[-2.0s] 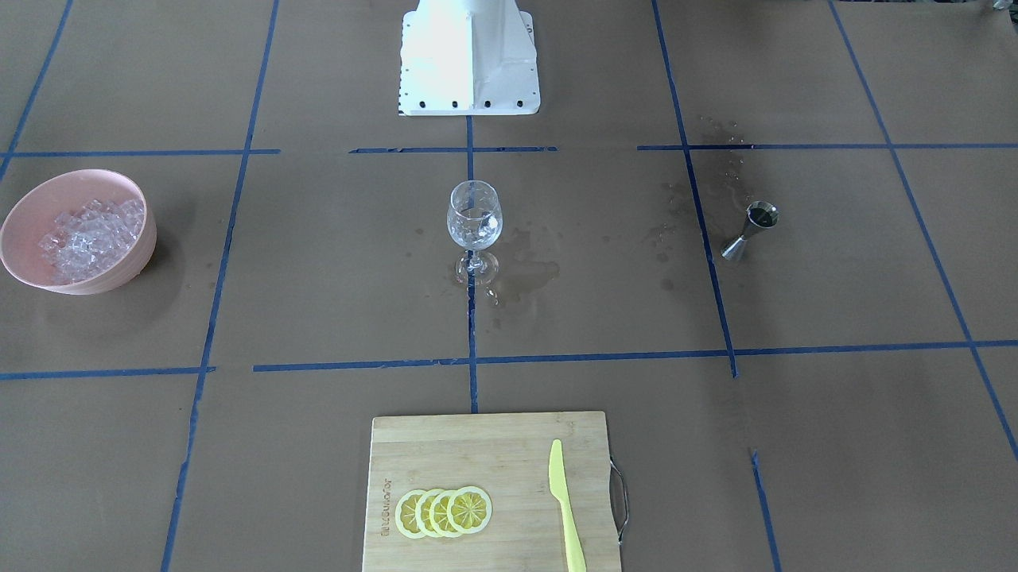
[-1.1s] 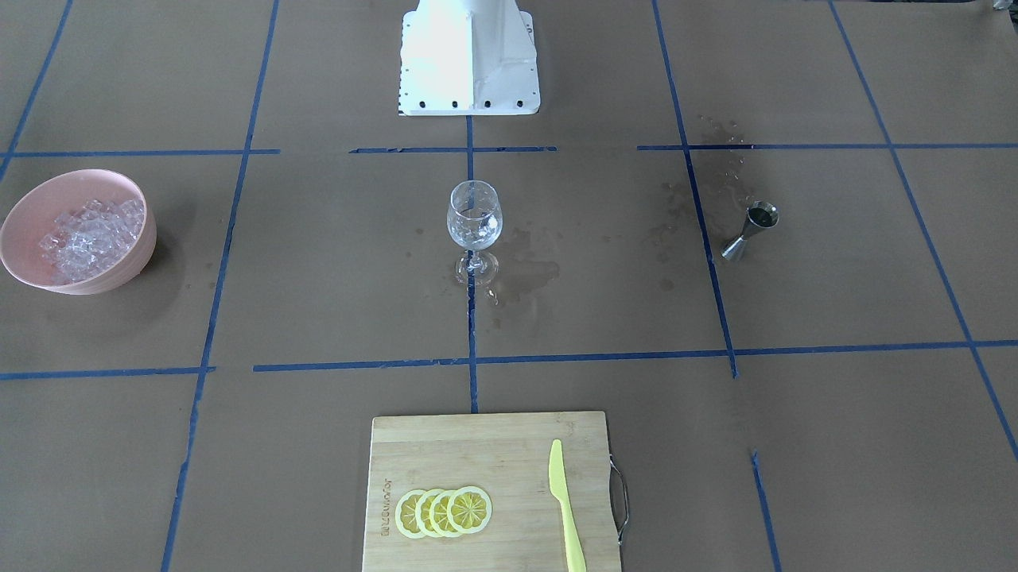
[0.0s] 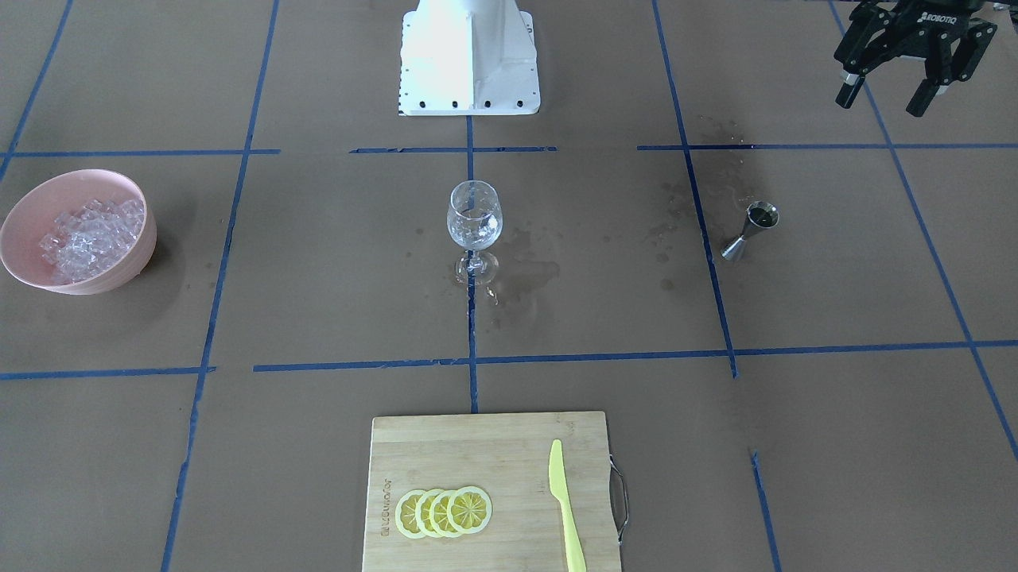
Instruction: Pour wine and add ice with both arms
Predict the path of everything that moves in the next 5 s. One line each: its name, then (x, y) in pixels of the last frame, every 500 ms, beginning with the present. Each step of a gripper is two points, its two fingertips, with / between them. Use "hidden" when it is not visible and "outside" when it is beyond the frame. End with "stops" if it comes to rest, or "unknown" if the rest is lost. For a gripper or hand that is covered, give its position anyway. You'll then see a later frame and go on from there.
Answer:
robot's left gripper: (912, 114)/(845, 107) (889, 114)/(828, 109) (809, 127)/(755, 127) (784, 145)/(735, 150) (782, 169)/(735, 176) (784, 189)/(736, 197) (777, 207)/(729, 216) (768, 224)/(720, 233) (771, 229)/(726, 238) (770, 234)/(731, 242) (760, 242)/(739, 246)
robot's right gripper: outside outside outside outside outside (34, 182)/outside (53, 187)/outside stops

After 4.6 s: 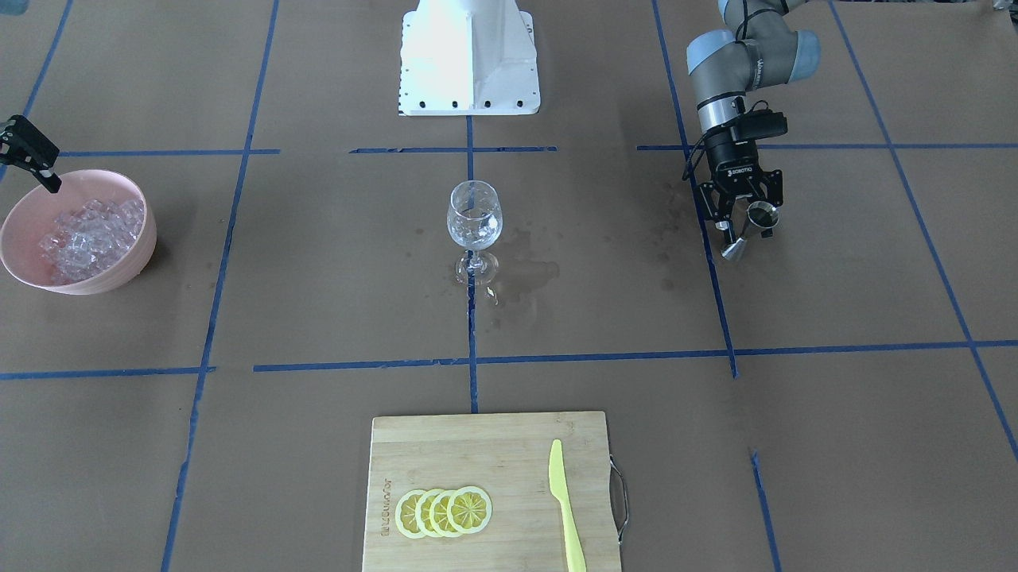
steel jigger: (751, 230) (752, 230) (752, 228) (750, 218) (747, 208) (736, 198) (701, 190) (643, 182) (585, 175) (552, 170) (535, 168)
robot's left gripper: (768, 235)/(731, 242) (760, 243)/(741, 247) (757, 244)/(744, 247) (757, 239)/(746, 241) (761, 227)/(748, 229) (746, 224)/(731, 225) (715, 212)/(699, 213) (655, 201)/(638, 199) (585, 199)/(569, 197) (559, 191)/(543, 190) (545, 184)/(531, 184)
robot's right gripper: (55, 189)/outside (55, 190)/outside (55, 189)/outside (55, 189)/outside (55, 190)/outside (51, 195)/outside (64, 204)/outside (77, 210)/(12, 218) stops

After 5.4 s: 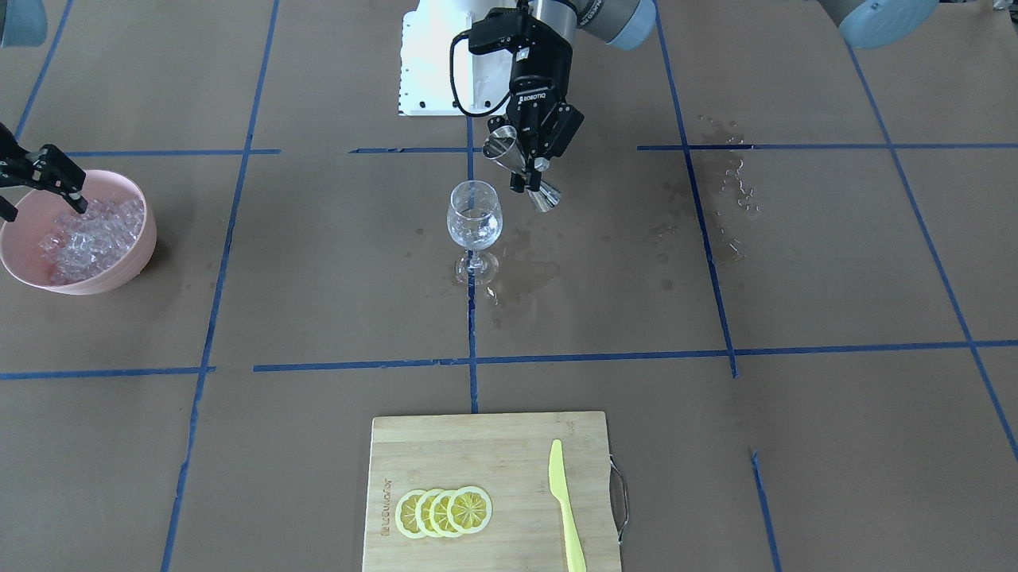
steel jigger: (522, 167) (525, 169) (528, 172) (529, 173) (530, 175) (530, 176) (532, 176) (540, 175) (547, 174) (565, 173) (590, 172)
robot's left gripper: (532, 190)/(520, 191) (536, 192)/(526, 195) (539, 193)/(531, 196) (538, 193)/(531, 197) (540, 193)/(536, 198) (540, 193)/(537, 198) (538, 193)/(536, 198) (538, 191)/(535, 196) (547, 190)/(543, 196) (580, 184)/(574, 190) (611, 184)/(603, 190)
robot's right gripper: (82, 210)/(17, 218) (85, 212)/(20, 220) (86, 213)/(21, 221) (87, 213)/(22, 221) (88, 213)/(24, 221) (90, 214)/(26, 223) (91, 214)/(26, 223) (91, 214)/(26, 223) (91, 215)/(27, 224) (100, 221)/(36, 228) (106, 237)/(43, 246)

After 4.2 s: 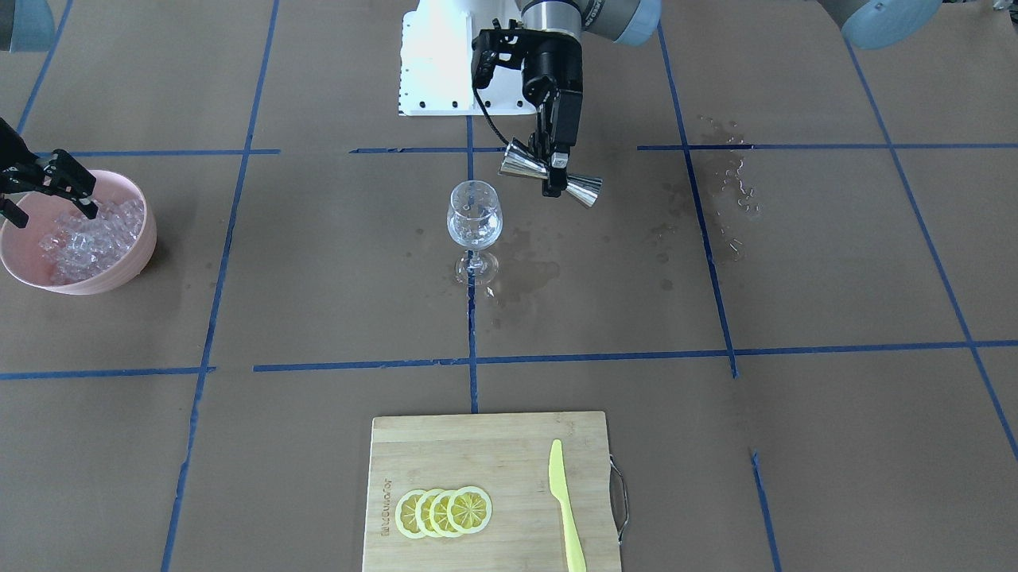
steel jigger: (550, 173) (575, 173) (599, 172) (624, 172) (646, 179) (678, 180) (710, 181) (728, 184) (745, 186) (757, 194) (763, 203)
robot's left gripper: (559, 190)/(554, 195) (593, 183)/(587, 189) (619, 183)/(611, 189) (634, 189)/(626, 195) (654, 197)/(646, 201) (697, 199)/(687, 204) (721, 199)/(710, 203) (734, 195)/(722, 199) (756, 200)/(742, 202) (768, 216)/(753, 217) (769, 224)/(755, 225)
robot's right gripper: (92, 216)/(28, 224) (102, 227)/(38, 235) (107, 240)/(44, 248) (107, 237)/(46, 245) (108, 234)/(51, 242) (106, 238)/(57, 244) (101, 241)/(72, 245) (93, 242)/(79, 244) (84, 240)/(69, 243) (82, 237)/(67, 239) (91, 227)/(76, 230)

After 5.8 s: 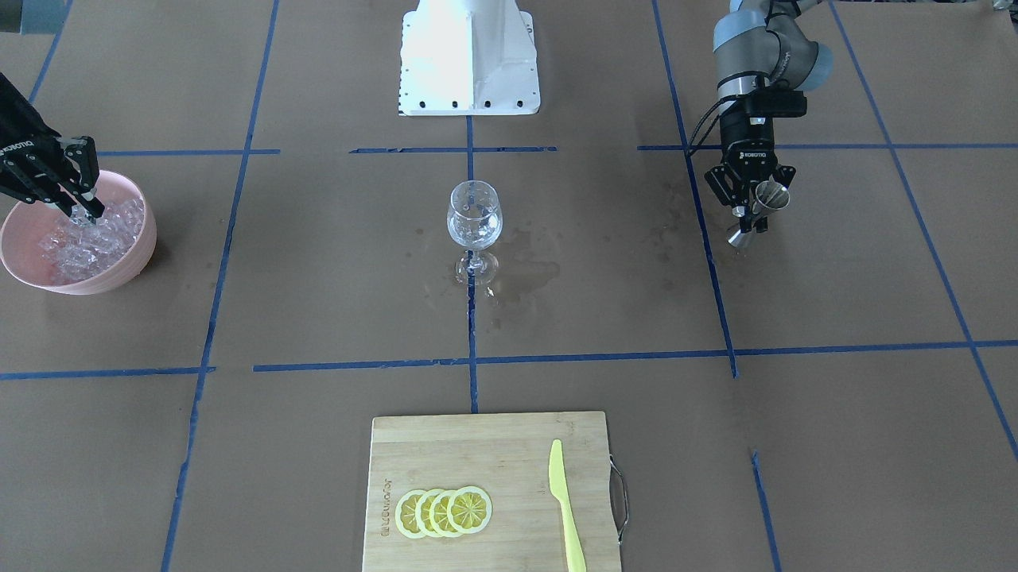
steel jigger: (760, 213) (753, 219) (746, 225) (741, 229) stops
clear ice cube: (81, 214) (92, 209) (103, 203) (113, 198) (119, 198) (125, 197) (137, 197) (164, 195) (204, 192) (315, 178) (390, 178)
robot's left gripper: (760, 231)/(747, 231) (749, 239)/(737, 239) (744, 244)/(732, 244) (745, 245)/(733, 246) (746, 247)/(734, 248) (749, 246)/(725, 247) (763, 236)/(711, 238) (759, 221)/(708, 219) (741, 202)/(692, 194) (757, 173)/(708, 164) (776, 156)/(727, 144)
robot's right gripper: (99, 215)/(83, 219) (108, 203)/(92, 208) (123, 200)/(108, 205) (131, 199)/(116, 204) (138, 197)/(123, 203) (141, 197)/(126, 202) (152, 195)/(137, 202) (182, 193)/(167, 200) (217, 191)/(202, 199) (332, 175)/(317, 182) (417, 174)/(402, 180)

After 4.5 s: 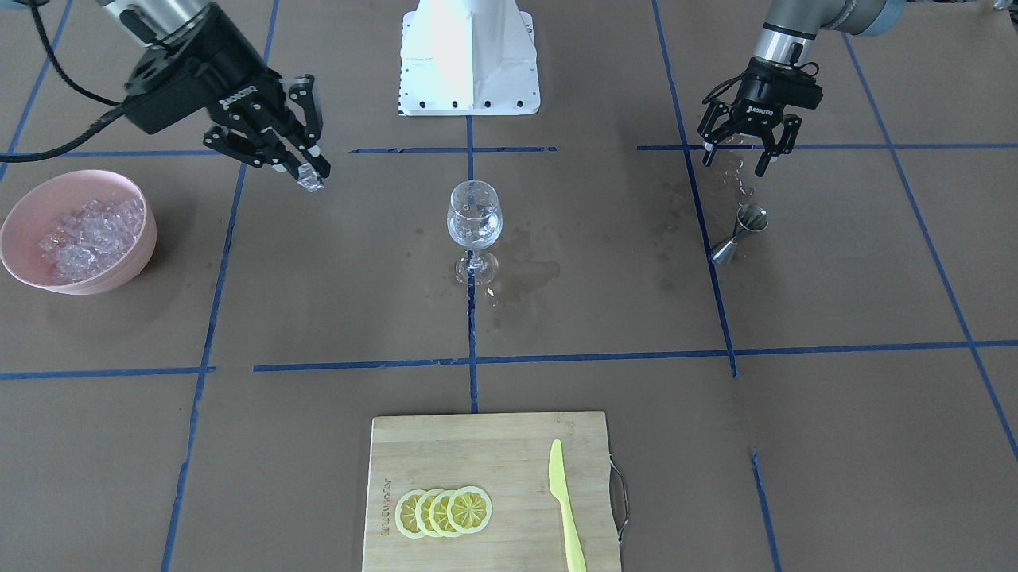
clear ice cube: (310, 178) (386, 178) (454, 180) (462, 197) (469, 215) (474, 226) stops
robot's left gripper: (756, 174)/(707, 165) (775, 157)/(726, 145) (789, 149)/(739, 135) (797, 145)/(747, 129) (809, 142)/(759, 125) (832, 139)/(780, 119) (893, 155)/(833, 135) (1009, 192)/(932, 180) outside outside outside
robot's right gripper: (326, 175)/(310, 182) (413, 174)/(398, 180) (470, 177)/(455, 183) (480, 174)/(466, 180) (487, 171)/(459, 181) (496, 158)/(435, 181) (460, 168)/(395, 187) (362, 200)/(290, 217) (177, 246)/(91, 262) (13, 238)/outside outside

